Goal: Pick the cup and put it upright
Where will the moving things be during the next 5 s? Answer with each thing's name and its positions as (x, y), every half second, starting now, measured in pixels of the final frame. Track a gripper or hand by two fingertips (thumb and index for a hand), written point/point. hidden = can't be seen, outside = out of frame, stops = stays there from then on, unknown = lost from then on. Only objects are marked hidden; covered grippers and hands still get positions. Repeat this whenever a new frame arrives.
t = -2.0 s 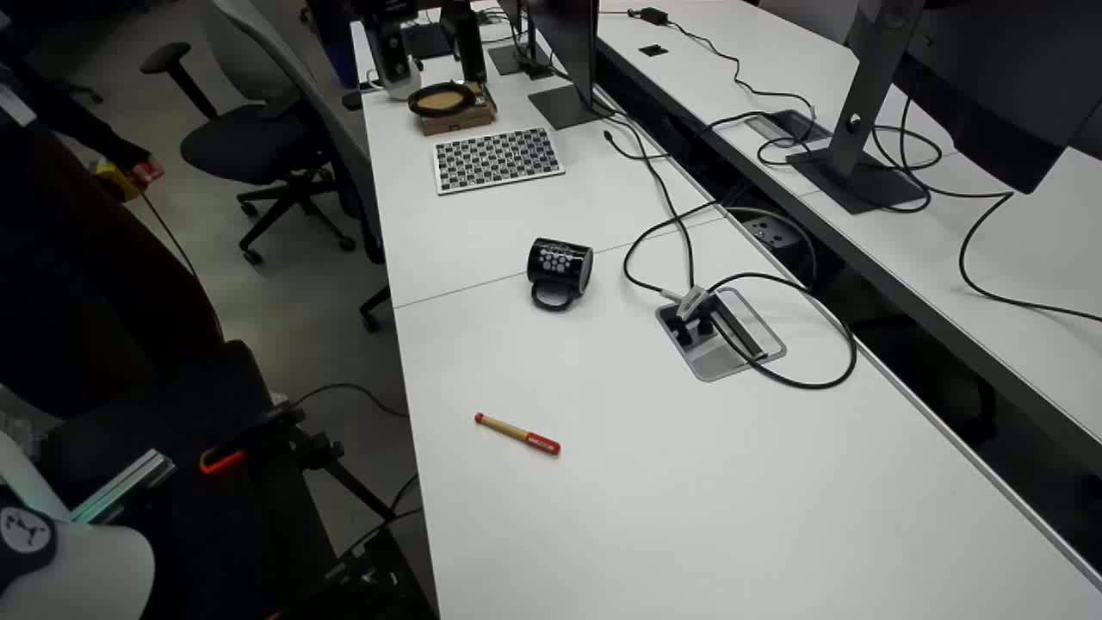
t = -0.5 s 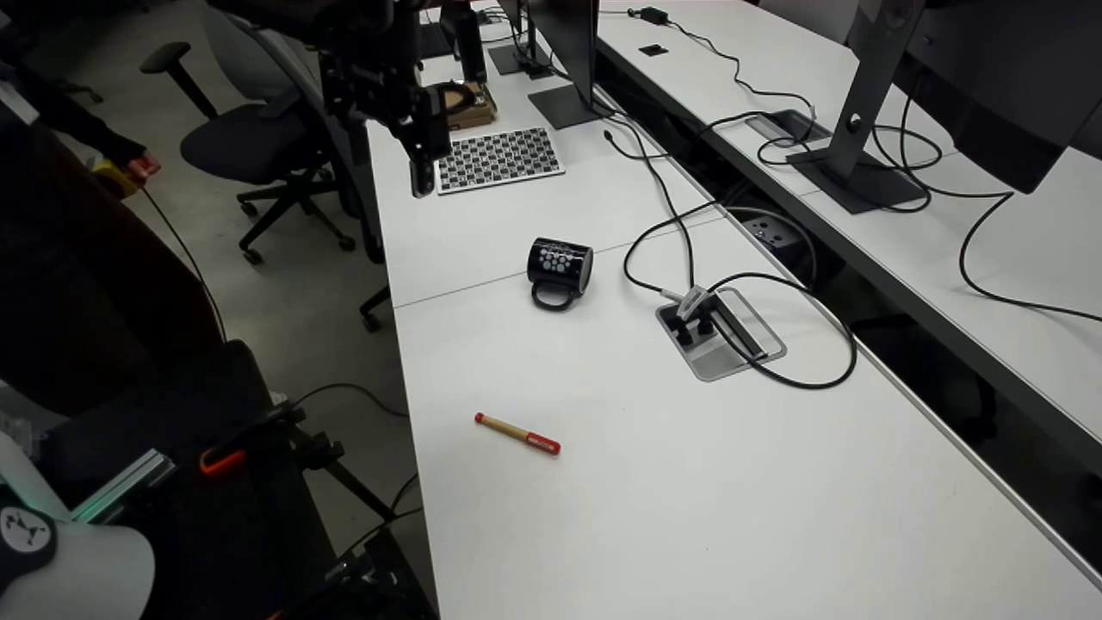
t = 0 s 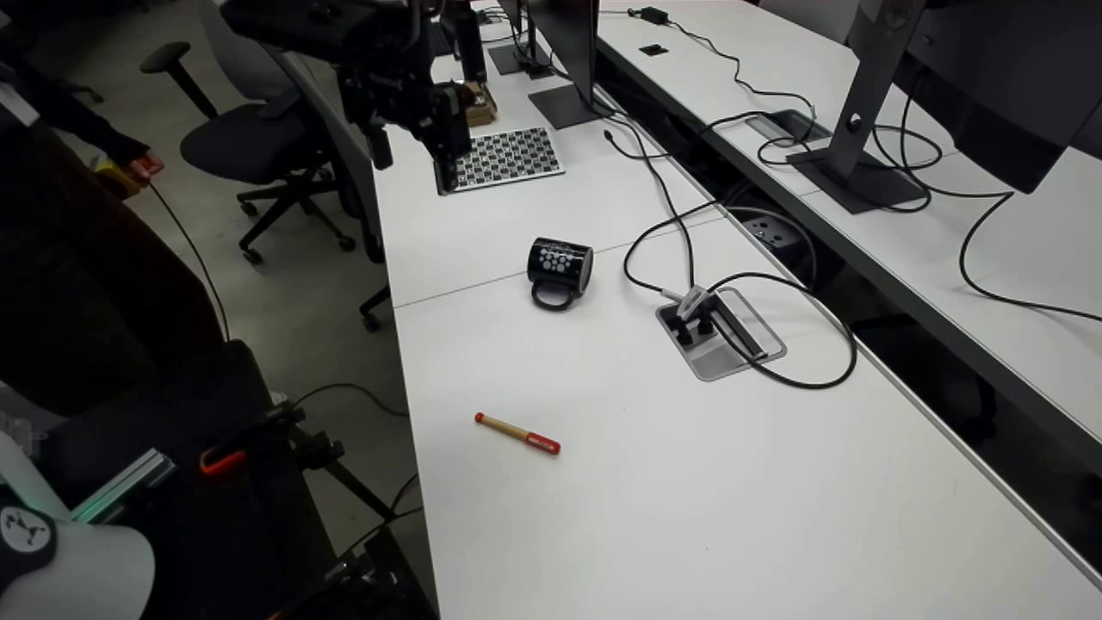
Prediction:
human hand on the left: outside outside (14, 152)/(60, 165) outside outside outside outside outside (2, 169)/(34, 177) (2, 183)/(32, 190) (2, 186)/(26, 194)
gripper: (450, 193)/(392, 170) (467, 250)/(411, 229) (495, 248)/(442, 231) (500, 249)/(448, 232) (512, 259)/(462, 241) (526, 290)/(478, 271) (534, 287)/(488, 270) (541, 287)/(496, 271) (555, 288)/(510, 275) (564, 293)/(518, 282) (559, 300)/(522, 291)

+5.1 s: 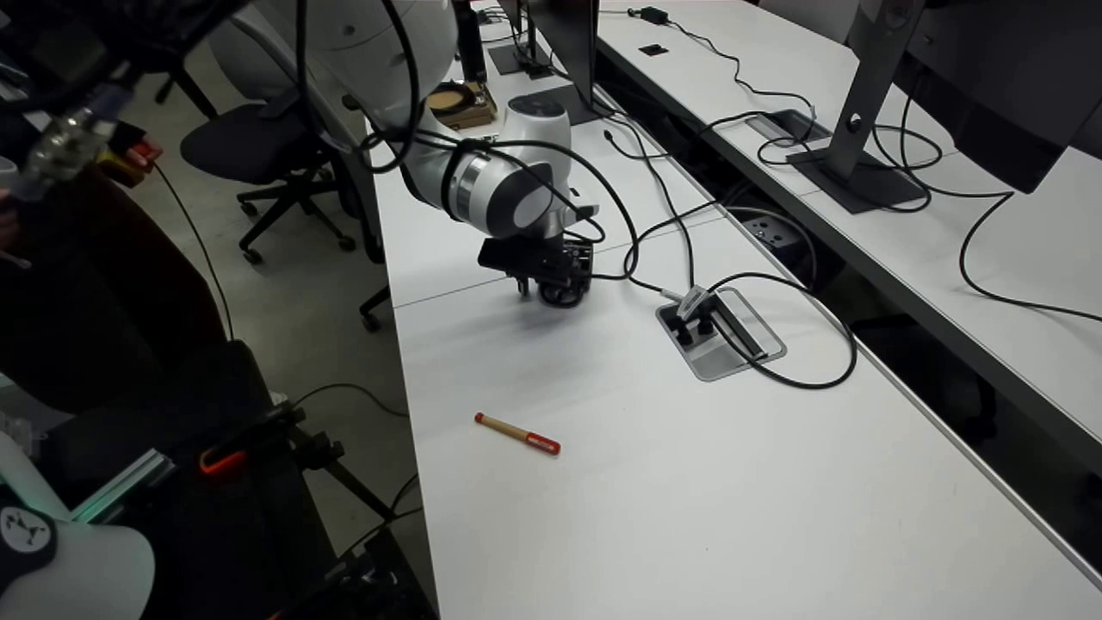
black mug with white print: (561, 270) (561, 269) (561, 267) (560, 265) (541, 257) (523, 249) (511, 241) (510, 233) (522, 234) (535, 245) (544, 252)
human hand on the left: (2, 186)/(24, 195) (2, 182)/(24, 193) (2, 179)/(23, 191) (2, 176)/(23, 189) (3, 174)/(33, 189) (3, 188)/(34, 201) (5, 208)/(38, 220) (2, 240)/(26, 251) (0, 257)/(9, 267) (0, 263)/(9, 274) (0, 267)/(9, 279)
gripper: (557, 300)/(527, 293) (546, 294)/(541, 293) (531, 294)/(531, 294) (518, 296)/(518, 296) (493, 279)/(493, 279) (468, 268)/(468, 268) (461, 255)/(461, 255) (466, 242)/(466, 242) (482, 239)/(482, 239) (503, 254)/(503, 254) (512, 266)/(505, 253)

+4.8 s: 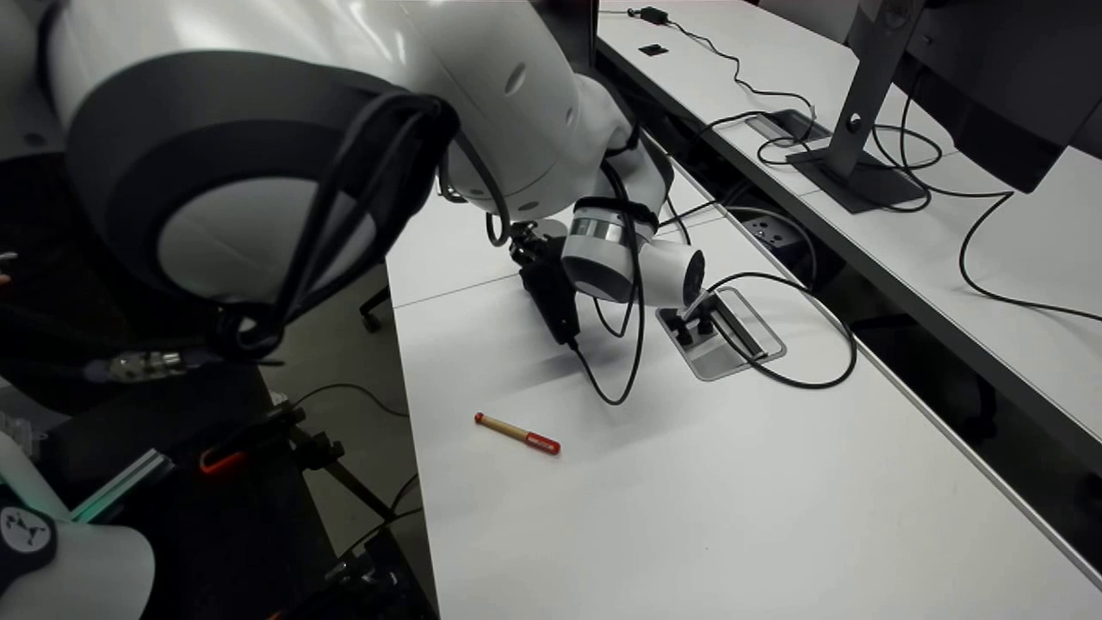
gripper: (508, 260)/(507, 256) (516, 273)/(501, 247) (528, 281)/(505, 242) (537, 281)/(512, 242) (556, 285)/(529, 246) (588, 284)/(554, 248) (612, 278)/(571, 250) (629, 267)/(582, 247) (637, 249)/(584, 234) (632, 236)/(578, 220) (615, 224)/(563, 206)

